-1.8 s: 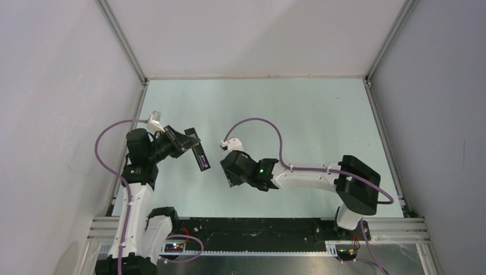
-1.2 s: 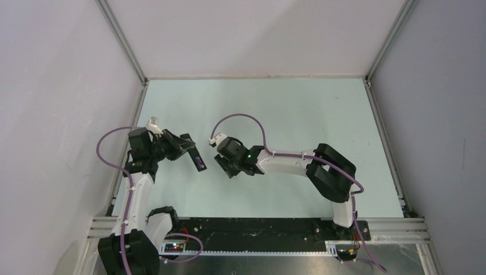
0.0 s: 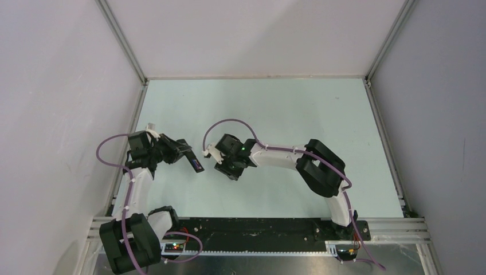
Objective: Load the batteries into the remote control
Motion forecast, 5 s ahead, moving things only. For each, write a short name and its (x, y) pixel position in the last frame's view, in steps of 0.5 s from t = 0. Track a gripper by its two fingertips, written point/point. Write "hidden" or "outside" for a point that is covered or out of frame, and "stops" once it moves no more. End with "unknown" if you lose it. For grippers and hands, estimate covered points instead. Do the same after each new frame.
black remote control: (191, 156) (191, 156) (191, 156) (195, 143) (198, 130) (200, 132) stops
black battery cover: hidden hidden (232, 159) (222, 144) (213, 128) (240, 141) (244, 160) (231, 165) (232, 169) (235, 170) (241, 174)
robot's left gripper: (189, 149)/(190, 147) (189, 149)/(189, 147) (191, 149)/(192, 147) (195, 129)/(195, 128) (197, 118)/(197, 117) (197, 123)/(197, 121) (198, 126)/(198, 125) stops
robot's right gripper: (231, 178)/(234, 172) (232, 174)/(232, 174) (230, 162)/(230, 162) (223, 130)/(223, 130) (210, 121)/(210, 121) (237, 131)/(237, 131) (239, 152)/(239, 152) (228, 158)/(228, 158) (230, 165)/(230, 165) (233, 164)/(233, 164) (242, 163)/(242, 163)

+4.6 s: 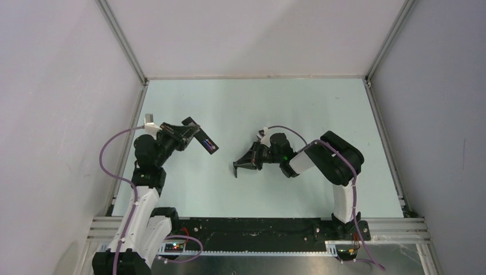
black remote control: (200, 135) (200, 135) (203, 139) (209, 148) (211, 153) (213, 153) (217, 158) (219, 163) (220, 162) (220, 157) (220, 146)
black battery cover: (235, 170) (244, 176) (248, 182) stops
robot's left gripper: (198, 127)/(198, 125) (197, 127)/(198, 125) (199, 128)/(199, 126) (210, 138)/(211, 137) (215, 142)/(215, 141) (215, 142)/(216, 141) (215, 152)/(219, 149) (218, 155)/(220, 153) (219, 154)/(220, 153) (218, 146)/(219, 145) (215, 134)/(215, 132)
robot's right gripper: (235, 164)/(235, 164) (246, 163)/(247, 164) (253, 156)/(259, 158) (217, 161)/(235, 149) (211, 168)/(228, 156) (216, 165)/(224, 160) (224, 171)/(230, 164) (226, 176)/(231, 168) (225, 177)/(231, 166) (236, 163)/(249, 156) (226, 144)/(232, 146)

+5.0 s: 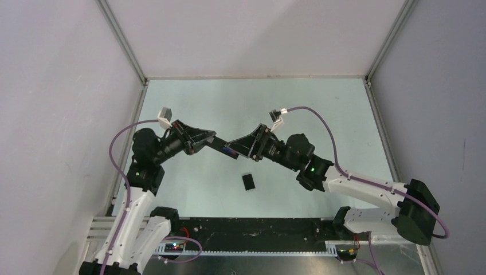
black remote control: (219, 145) (218, 143) (219, 142) (219, 139) (215, 138) (212, 139) (209, 144) (202, 142) (197, 141) stops
robot's left gripper: (215, 134)/(215, 132) (213, 130)/(213, 128) (213, 129)/(213, 127) (212, 127)/(212, 125) (212, 126)/(211, 125) (206, 129)/(206, 128) (205, 135)/(206, 134) (192, 133)/(193, 131) (190, 133)/(190, 131) stops
robot's right gripper: (226, 144)/(232, 146) (228, 140)/(229, 142) (226, 142)/(228, 144) (226, 143)/(226, 144) (226, 142)/(231, 147) (260, 163)/(262, 163) (262, 183)/(262, 183) (255, 184)/(255, 184) (257, 185)/(257, 185) (247, 188)/(247, 188) (240, 184)/(240, 184)

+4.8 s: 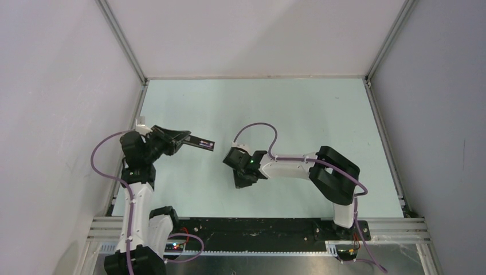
black remote control: (195, 141) (192, 143) (191, 147) (191, 148) (190, 149) (194, 157) (199, 159) (203, 163) (204, 165) stops
black battery cover: hidden (245, 175) (246, 176) (246, 176) hidden hidden (264, 175) (264, 175) (264, 175) hidden hidden
robot's left gripper: (188, 134)/(189, 132) (184, 135)/(185, 133) (184, 140)/(185, 138) (183, 141)/(184, 139) (182, 141)/(183, 139) (187, 149)/(188, 147) (193, 151)/(194, 149) (199, 154)/(200, 153) (200, 156)/(201, 154) stops
robot's right gripper: (239, 186)/(239, 186) (235, 179)/(252, 169) (245, 180)/(254, 161) (244, 181)/(250, 165) (249, 172)/(259, 164) (258, 173)/(271, 176) (260, 171)/(279, 181) (263, 174)/(281, 164) (268, 184)/(276, 169) (268, 181)/(274, 170) (267, 179)/(271, 172)

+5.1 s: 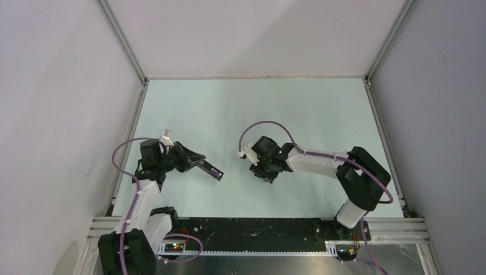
black remote control: (207, 167) (212, 162) (217, 164) (217, 164) (216, 164) (215, 164) (213, 163) (214, 161) (214, 160) (216, 160) (219, 161)
black battery cover: hidden (247, 166) (232, 171) (229, 172) hidden hidden hidden hidden hidden hidden hidden
robot's left gripper: (203, 158)/(205, 157) (209, 148)/(210, 148) (215, 150)/(216, 150) (218, 153)/(219, 153) (218, 153)/(219, 153) (218, 153)/(219, 154) (219, 153)/(219, 154) (219, 152)/(220, 152) (220, 152)/(220, 152) (220, 153)/(221, 152) (221, 156)/(222, 155)
robot's right gripper: (266, 179)/(270, 172) (251, 178)/(256, 171) (236, 181)/(242, 174) (232, 182)/(238, 174) (234, 181)/(240, 173) (233, 181)/(239, 173) (232, 180)/(238, 172) (232, 178)/(238, 171) (232, 178)/(239, 171) (229, 179)/(241, 167) (222, 183)/(239, 164)

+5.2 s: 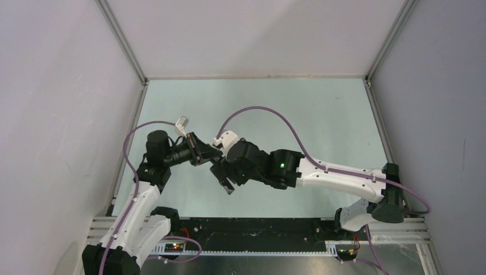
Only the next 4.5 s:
black remote control: (220, 162) (223, 157) (222, 148) (221, 144) (219, 142) stops
black battery cover: hidden (233, 165) (233, 156) (232, 152) (231, 151) stops
robot's left gripper: (221, 153)/(222, 152) (221, 145)/(221, 144) (219, 135)/(219, 133) (215, 129)/(215, 128) (215, 128)/(215, 126) stops
robot's right gripper: (221, 181)/(239, 163) (248, 155)/(267, 155) (239, 149)/(254, 155) (229, 143)/(239, 148) (227, 142)/(235, 145) (225, 140)/(235, 144) (224, 138)/(232, 141) (221, 138)/(226, 140) (220, 136)/(222, 137) (217, 135)/(219, 136)

